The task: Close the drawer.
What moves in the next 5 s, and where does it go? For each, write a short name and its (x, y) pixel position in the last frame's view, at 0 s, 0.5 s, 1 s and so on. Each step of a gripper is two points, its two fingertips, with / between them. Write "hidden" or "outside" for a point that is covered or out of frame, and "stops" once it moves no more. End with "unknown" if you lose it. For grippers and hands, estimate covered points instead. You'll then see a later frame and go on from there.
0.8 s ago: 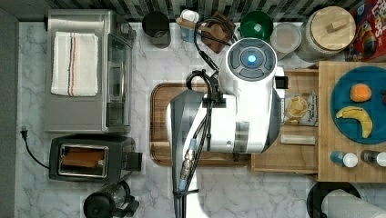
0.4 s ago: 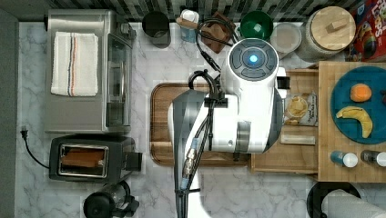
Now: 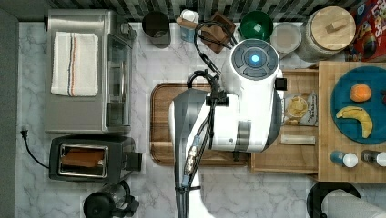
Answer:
wooden drawer with black handle: (284, 120) (284, 120) (284, 120) (284, 120) (284, 120) (284, 120) (286, 120) (291, 120) (304, 120) (324, 120) (344, 120)
bag of potato chips: (291, 110) (291, 110) (291, 110) (291, 110) (291, 110) (291, 110) (293, 110) (297, 110) (302, 110) hidden hidden
slim beige box: (298, 140) (298, 140) (298, 140) (298, 140) (298, 140) (298, 140) (299, 140) (304, 140) (308, 140) hidden hidden
gripper: (236, 106)/(226, 97) (229, 108)/(202, 93) (193, 104)/(167, 97) (175, 111)/(167, 110) (193, 116)/(188, 116) (210, 123)/(206, 123) (226, 118)/(222, 118) (242, 117)/(238, 118) (252, 116)/(247, 117) (271, 115)/(266, 116) (298, 116)/(293, 117)

